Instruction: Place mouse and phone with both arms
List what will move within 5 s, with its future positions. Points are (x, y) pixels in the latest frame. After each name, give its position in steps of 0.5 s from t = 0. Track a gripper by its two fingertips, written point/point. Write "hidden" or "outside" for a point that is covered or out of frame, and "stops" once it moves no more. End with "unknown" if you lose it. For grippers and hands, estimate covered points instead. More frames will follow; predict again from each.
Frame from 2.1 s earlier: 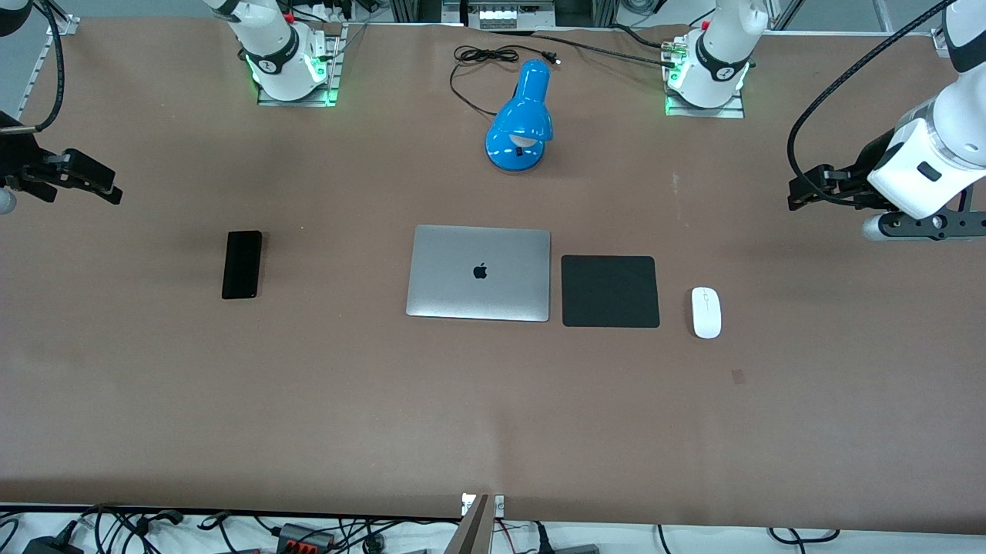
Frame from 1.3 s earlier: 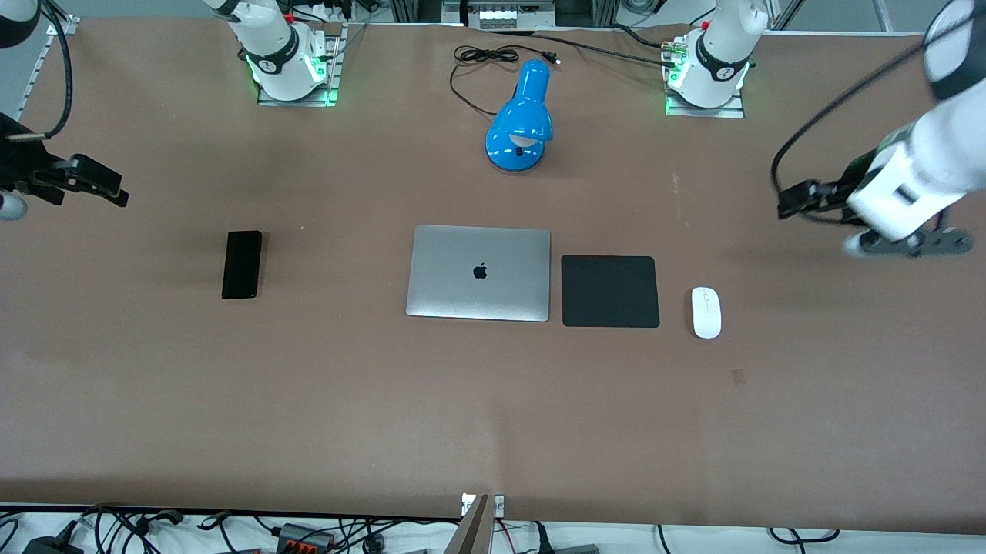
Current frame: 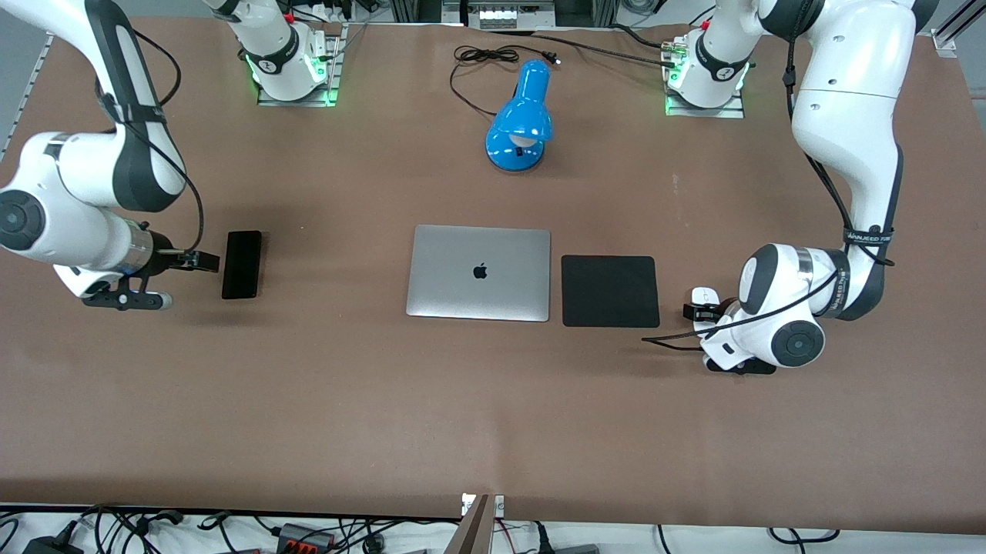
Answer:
black smartphone: (242, 265) (242, 265) (242, 265) (242, 265) (242, 265) (246, 266) (255, 270) (264, 273) (324, 266) (353, 268) (365, 269)
white computer mouse: (706, 312) (706, 312) (706, 312) (687, 308) (646, 297) (619, 291) stops
robot's left gripper: (691, 307)/(733, 308) (685, 310)/(726, 312) (689, 313)/(721, 314) (690, 315)/(716, 316) (626, 294)/(654, 299) (602, 291)/(628, 294) (606, 293)/(648, 298) (737, 274)/(787, 270) (789, 208)/(850, 203) (746, 207)/(805, 200) (762, 207)/(820, 197)
robot's right gripper: (170, 264)/(214, 267) (198, 269)/(239, 272) (213, 267)/(252, 270) (221, 266)/(258, 270) (223, 265)/(260, 268) (226, 264)/(261, 267) (229, 265)/(260, 268) (241, 272)/(274, 274) (307, 264)/(340, 268) (333, 270)/(364, 274) (350, 266)/(381, 272)

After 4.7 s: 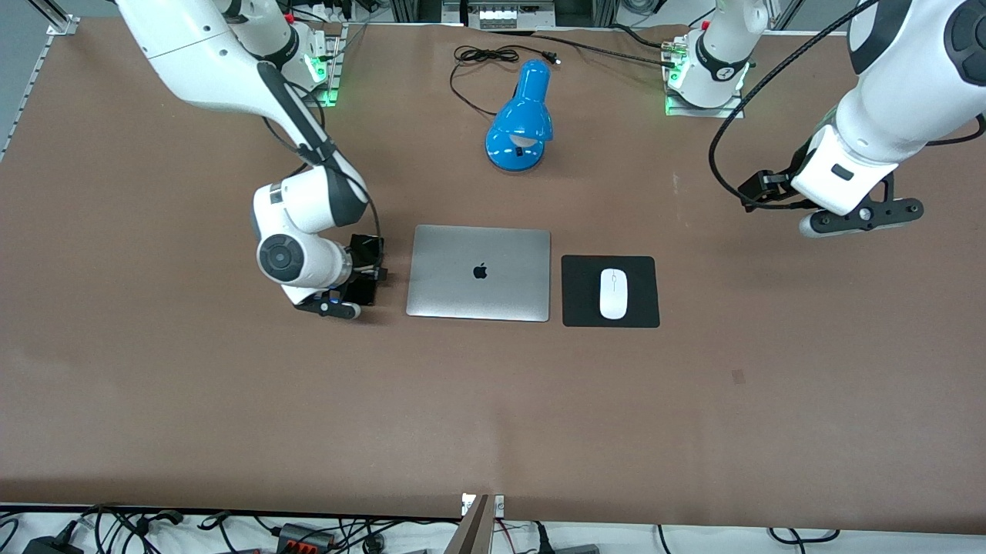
robot's left gripper: (749, 206)/(807, 198) (765, 205)/(823, 196) (769, 204)/(830, 201) stops
robot's right gripper: (346, 267)/(377, 273) (350, 266)/(381, 272) (353, 266)/(384, 271) (346, 275)/(384, 282) (268, 288)/(316, 293) (160, 287)/(215, 287) (54, 282)/(115, 285) (46, 255)/(108, 256) (74, 222)/(131, 222) (62, 211)/(121, 212) (61, 200)/(120, 200)

